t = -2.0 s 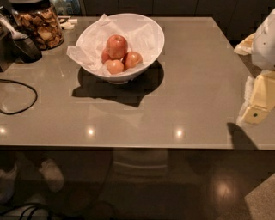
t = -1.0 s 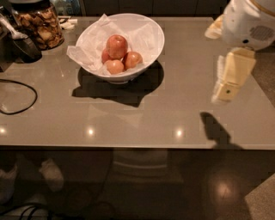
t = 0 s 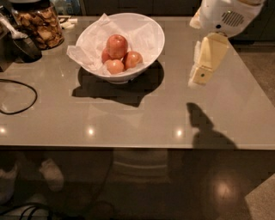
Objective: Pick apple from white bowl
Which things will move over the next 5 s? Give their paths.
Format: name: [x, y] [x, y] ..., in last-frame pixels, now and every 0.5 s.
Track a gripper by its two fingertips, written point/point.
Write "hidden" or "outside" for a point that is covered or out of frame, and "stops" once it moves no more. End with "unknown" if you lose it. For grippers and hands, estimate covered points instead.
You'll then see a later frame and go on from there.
robot gripper: [195, 85]/[191, 24] [167, 65]/[169, 17] [156, 59]/[163, 12] [135, 48]/[144, 9] [128, 45]/[139, 9] [120, 44]/[131, 9] [116, 43]/[127, 10] [117, 42]/[125, 16] [117, 43]/[125, 19] [116, 44]/[124, 22] [113, 46]/[123, 26]

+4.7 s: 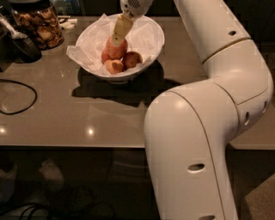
red apple: [117, 47] [117, 47] [117, 47] [117, 47] [117, 47] [117, 47] [117, 47] [116, 45] [115, 39] [114, 33] [112, 27]
robot gripper: [115, 45]/[124, 23] [112, 47]/[122, 27] [111, 49]/[121, 30] [111, 51]/[121, 33] [110, 53]/[121, 35] [111, 53]/[121, 37] [111, 54]/[120, 39] [110, 51]/[120, 38] [108, 44]/[119, 32] [107, 37]/[118, 26] [104, 32]/[115, 21]

